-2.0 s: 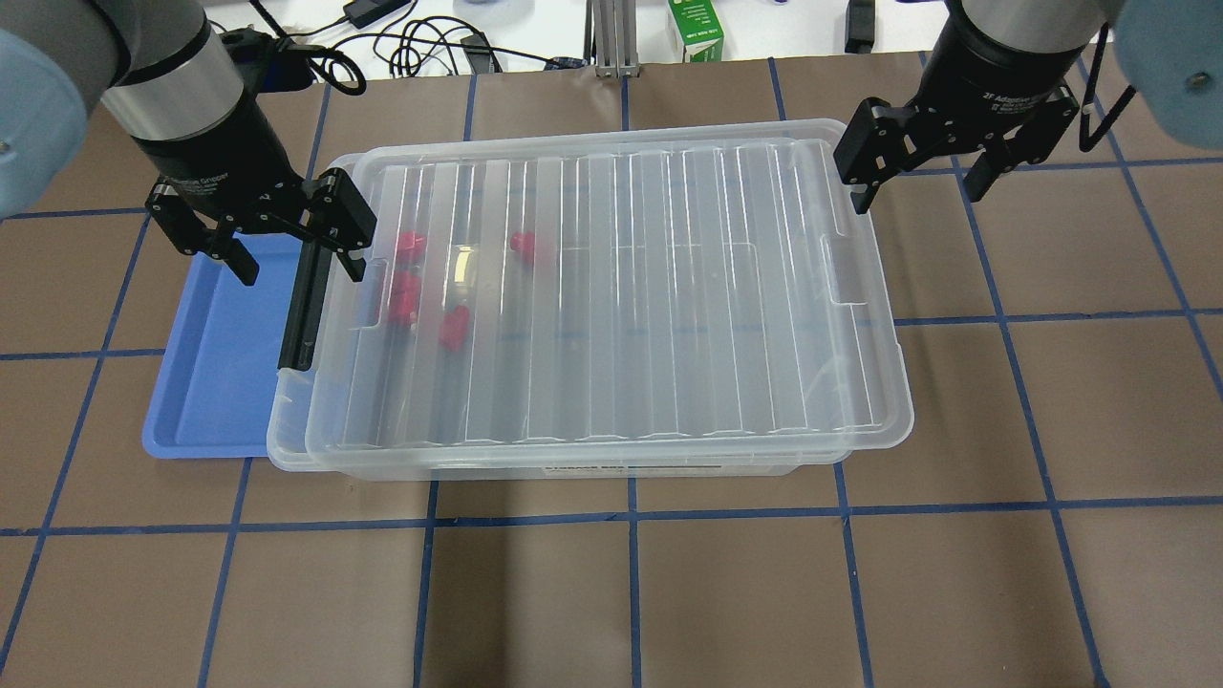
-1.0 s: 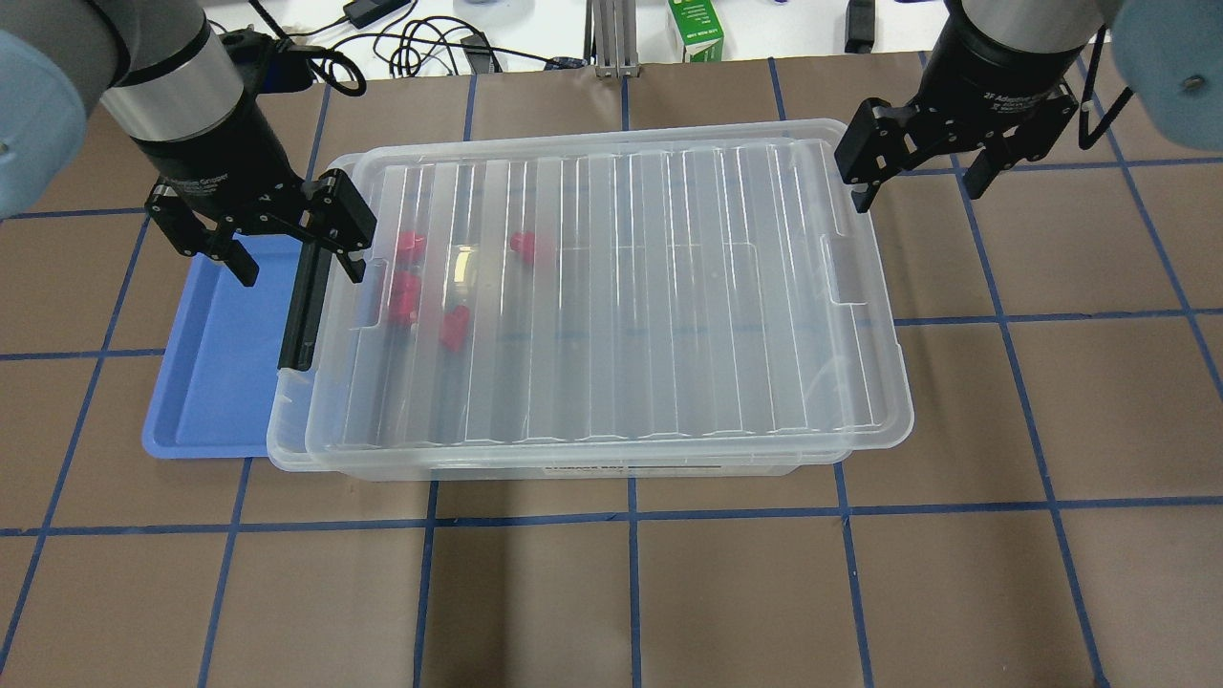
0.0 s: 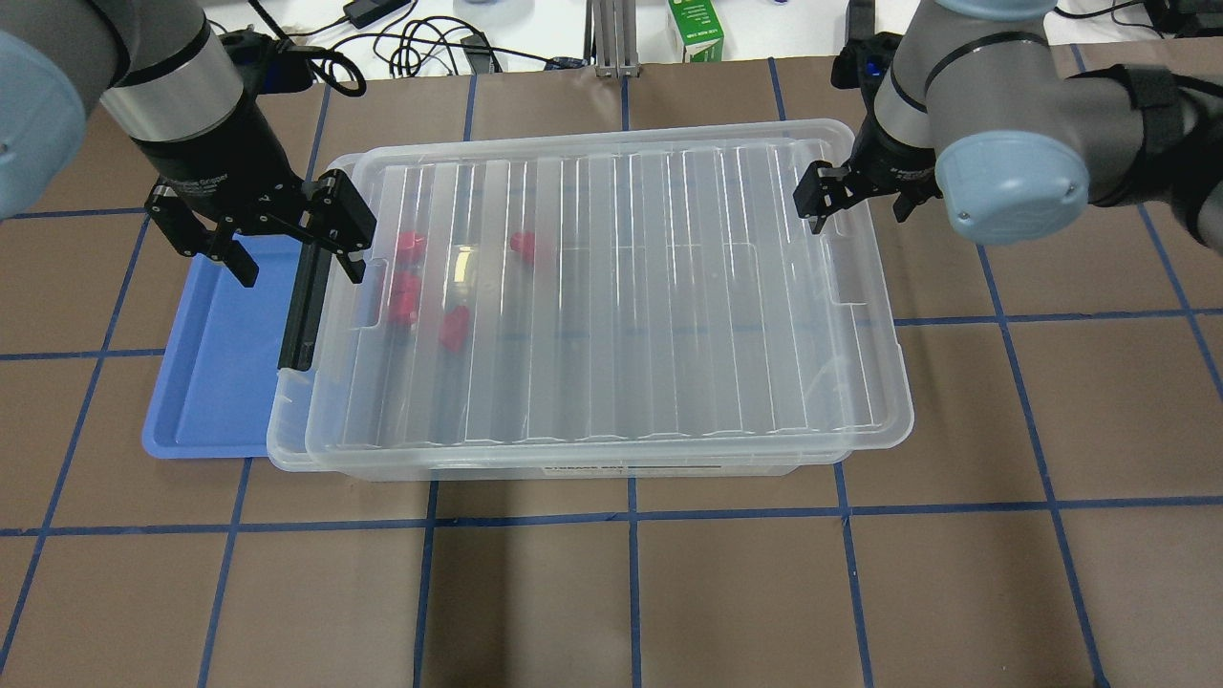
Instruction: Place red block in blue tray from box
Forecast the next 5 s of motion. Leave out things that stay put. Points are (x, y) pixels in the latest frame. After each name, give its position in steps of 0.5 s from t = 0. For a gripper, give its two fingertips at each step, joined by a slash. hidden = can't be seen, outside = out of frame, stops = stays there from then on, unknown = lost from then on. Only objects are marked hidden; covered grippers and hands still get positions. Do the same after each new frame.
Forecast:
clear plastic box lid: (610, 296) (618, 296) (624, 296) (652, 294) (694, 294) (758, 294) (794, 296) (808, 296) stops
robot's left gripper: (272, 267)/(365, 264) (273, 266)/(366, 264) (274, 266)/(366, 263) (258, 264)/(350, 259) (255, 265)/(347, 258) (261, 259)/(351, 252) (275, 242)/(361, 243) (311, 254)/(385, 260) (369, 283)/(422, 293) (391, 296)/(437, 311) (406, 300)/(449, 316)
robot's right gripper: (820, 220)/(899, 211) (829, 229)/(906, 219) (853, 222)/(930, 209) (892, 221)/(968, 205) (946, 220)/(1021, 199) (995, 225)/(1069, 203) (1039, 229)/(1117, 207) (1049, 229)/(1128, 208) (1075, 208)/(1162, 187) (1122, 193)/outside (1026, 187)/(1137, 177)

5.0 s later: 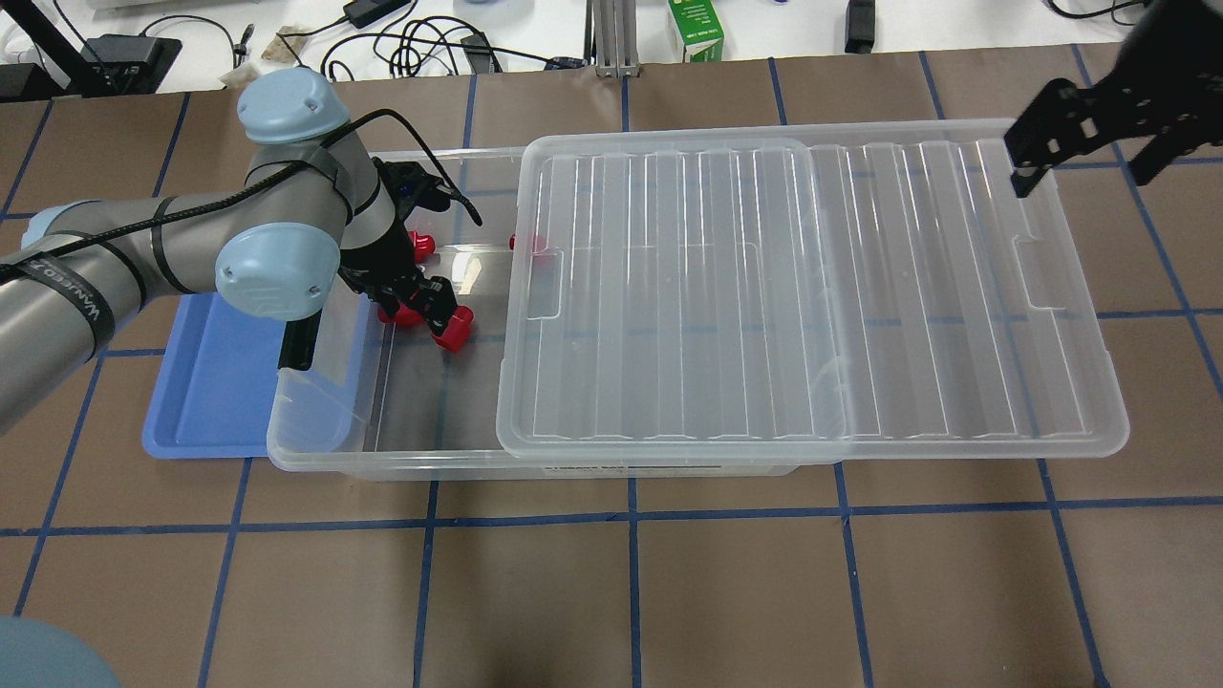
red block: (453, 329) (453, 329) (449, 331) (449, 331) (445, 324) (439, 311) (421, 284) (372, 257) (284, 262) (206, 269) (251, 310)
robot's left gripper: (407, 300)/(449, 316) (424, 305)/(464, 323) (430, 306)/(469, 323) (435, 307)/(473, 323) (449, 313)/(468, 321) (443, 296)/(464, 303) (419, 267)/(444, 270) (329, 214)/(358, 213) (201, 226)/(229, 223) (231, 270)/(255, 266) (264, 300)/(286, 296)
robot's right gripper: (1019, 187)/(1129, 177) (851, 169)/(952, 166) (840, 146)/(941, 141) (845, 139)/(948, 134) (846, 138)/(949, 133) (848, 138)/(950, 133) (849, 139)/(952, 133) (897, 139)/(1000, 130) (1047, 150)/(1156, 137) (1174, 157)/outside (1157, 211)/outside

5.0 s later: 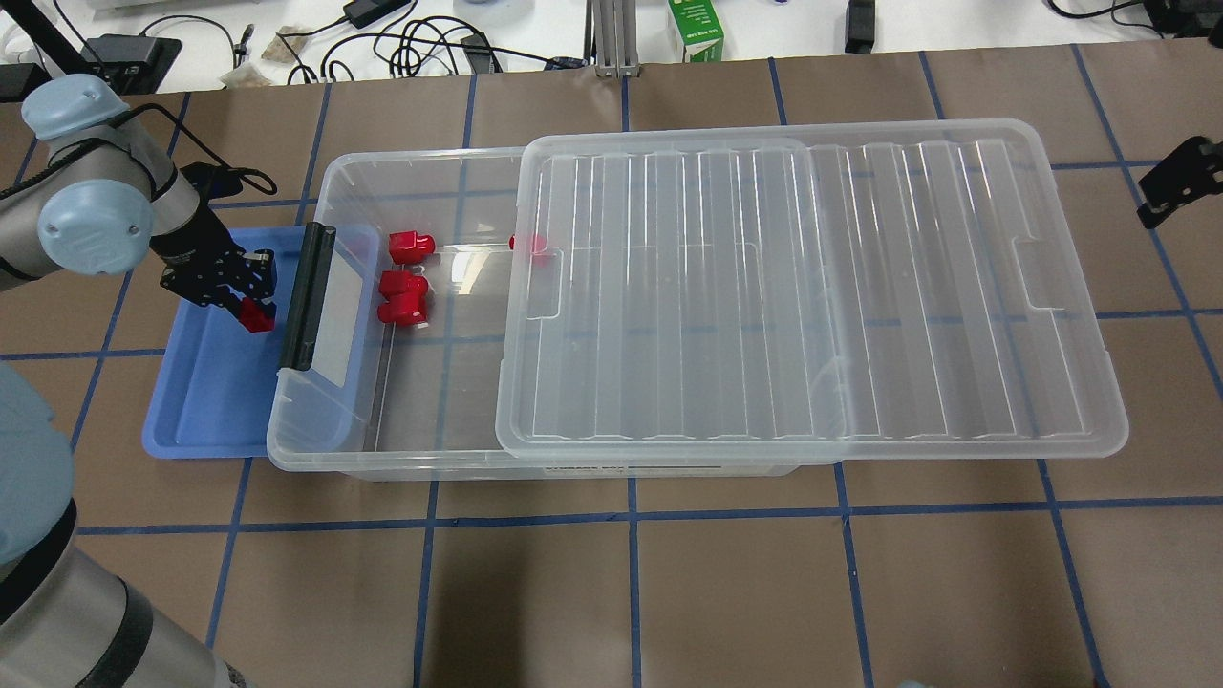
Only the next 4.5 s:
clear plastic box lid: (808, 296) (808, 296) (805, 296) (735, 293) (660, 294) (622, 295) (615, 296) stops
robot's left gripper: (264, 300)/(287, 297) (270, 303)/(299, 300) (242, 290)/(303, 283) (190, 250)/(260, 243) (192, 208)/(276, 208) (241, 223)/(329, 228) (255, 242)/(345, 248) (259, 245)/(348, 252) stops
robot's right gripper: (1154, 214)/outside (1107, 262)/(1194, 248) (1086, 269)/(1173, 261) (1018, 258)/(1104, 252) (938, 248)/(1023, 244) (885, 241)/(968, 236) (881, 229)/(964, 223) (904, 199)/(999, 192) (913, 198)/(1020, 189) (881, 211)/(988, 199)

